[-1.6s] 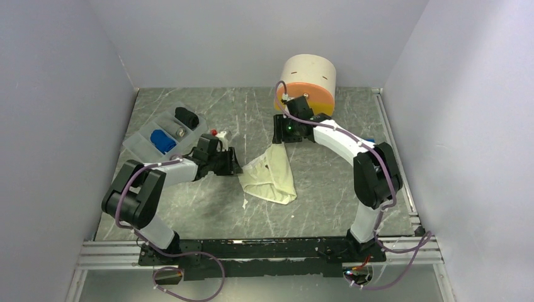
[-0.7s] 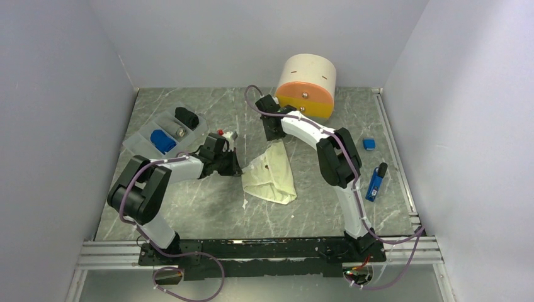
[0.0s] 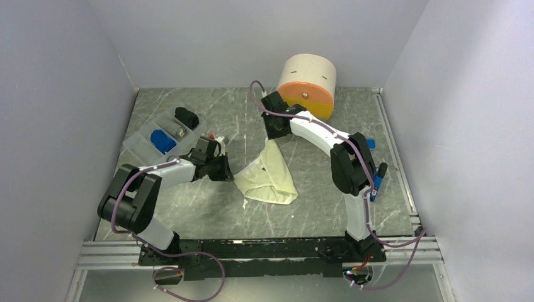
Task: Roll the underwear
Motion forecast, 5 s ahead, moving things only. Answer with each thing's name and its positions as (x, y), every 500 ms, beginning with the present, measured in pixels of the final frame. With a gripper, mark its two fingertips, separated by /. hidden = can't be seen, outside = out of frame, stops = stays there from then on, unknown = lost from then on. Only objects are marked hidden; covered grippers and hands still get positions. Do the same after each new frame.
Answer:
pale yellow underwear: (268, 178) (265, 179) (261, 181) (260, 181) (259, 181) (255, 181) (251, 178) stops
robot's left gripper: (233, 178)/(233, 178) (225, 180)/(225, 180) (224, 181)/(224, 181) (223, 181)/(223, 181) (222, 181)/(222, 181) (219, 181)/(219, 181) (214, 182)/(214, 182) (210, 164)/(210, 164) (215, 169)/(215, 169) stops
robot's right gripper: (270, 138)/(274, 137) (248, 162)/(255, 159) (251, 160)/(256, 158) (254, 158)/(255, 158) (256, 155)/(258, 155) (258, 155)/(259, 155) (267, 149)/(267, 149) (291, 160)/(291, 160) (289, 166)/(297, 166) (278, 162)/(287, 161) (281, 164)/(285, 164)

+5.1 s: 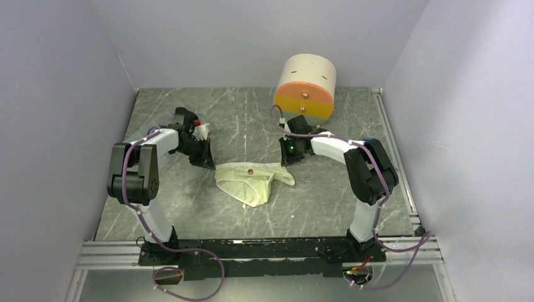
pale yellow underwear: (250, 179) (253, 166) (247, 171) (250, 195) (254, 181) stops
robot's left gripper: (215, 168)/(215, 168) (209, 152)/(209, 152) (194, 148)/(194, 148) (210, 168)/(210, 168) (217, 158)/(217, 158) (211, 155)/(219, 154) (207, 169)/(218, 166) (213, 174)/(221, 168) stops
robot's right gripper: (282, 165)/(283, 164) (285, 142)/(285, 142) (296, 172)/(296, 172) (292, 172)/(292, 172) (291, 157)/(292, 157) (290, 152)/(295, 152) (275, 167)/(280, 166) (252, 157)/(257, 157) (231, 157)/(236, 156) (219, 162)/(225, 161) (221, 161)/(227, 160)

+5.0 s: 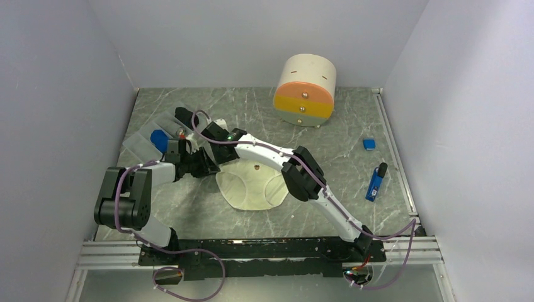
pale yellow underwear: (255, 180) (255, 180) (255, 180) (256, 180) (262, 180) (268, 180) (270, 180) stops
robot's left gripper: (216, 172)/(219, 170) (218, 172)/(219, 171) (220, 172)/(220, 172) (225, 169)/(225, 169) (244, 166)/(244, 166) (270, 168)/(270, 168) (286, 172)/(286, 172) (291, 171)/(291, 171) (296, 168)/(296, 168) (284, 177)/(294, 176) (259, 162)/(271, 159)
robot's right gripper: (221, 162)/(227, 160) (222, 160)/(225, 159) (223, 159)/(223, 159) (224, 154)/(225, 154) (245, 154)/(245, 154) (268, 153)/(269, 153) (284, 156)/(284, 156) (288, 155)/(288, 155) (288, 154)/(289, 154) (289, 152)/(298, 153) (292, 162)/(300, 163)

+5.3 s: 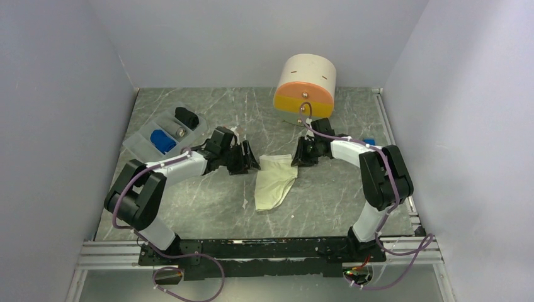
robot's left gripper: (249, 172)/(260, 168) (248, 172)/(258, 168) (245, 174)/(256, 169) (261, 182)/(270, 182) (267, 196)/(275, 197) (269, 208)/(276, 209) (274, 194)/(284, 196) (262, 163)/(270, 162) (266, 163)/(273, 163) (259, 163)/(267, 163) (260, 159)/(270, 159)
robot's right gripper: (292, 165)/(295, 165) (288, 156)/(289, 156) (285, 156)/(290, 157) (291, 157)/(294, 157) (278, 162)/(280, 163) (277, 162)/(278, 162) (275, 157)/(278, 157) (283, 165)/(285, 165) (286, 172)/(287, 172) (287, 175)/(289, 175) (282, 159)/(284, 159)

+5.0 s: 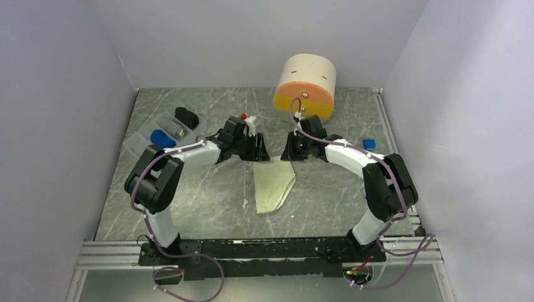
robot's left gripper: (260, 159)/(270, 159) (270, 187)/(277, 187) (266, 189)/(275, 190) (266, 182)/(276, 184) (252, 175)/(262, 175) (247, 175)/(257, 174) (244, 174)/(255, 172) (237, 174)/(248, 171) (231, 173)/(242, 170) stops
robot's right gripper: (282, 159)/(284, 159) (283, 161)/(284, 161) (282, 153)/(289, 154) (289, 167)/(297, 168) (289, 167)/(294, 169) (287, 169)/(289, 169) (287, 168)/(287, 169) (281, 166)/(282, 166) (269, 166)/(270, 166) (262, 168)/(264, 168) (258, 168)/(261, 168)

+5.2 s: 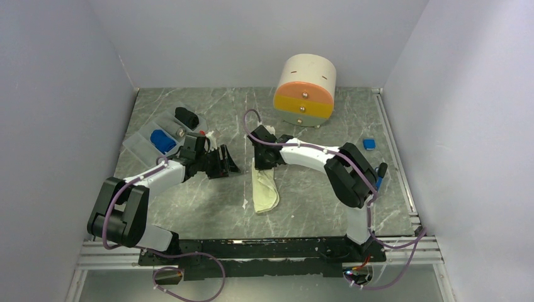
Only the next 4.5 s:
robot's left gripper: (229, 175)/(240, 171) (228, 176)/(239, 172) (232, 169)/(243, 165) (252, 151)/(258, 148) (258, 162)/(263, 161) (256, 161)/(261, 161) (257, 161)/(263, 161) (258, 157)/(264, 157) stops
robot's right gripper: (258, 169)/(259, 169) (255, 170)/(256, 170) (253, 166)/(258, 166) (262, 172)/(262, 172) (258, 180)/(259, 180) (256, 184)/(256, 184) (251, 180)/(252, 180) (267, 187)/(268, 187) (266, 195)/(267, 195) (265, 194)/(268, 194)

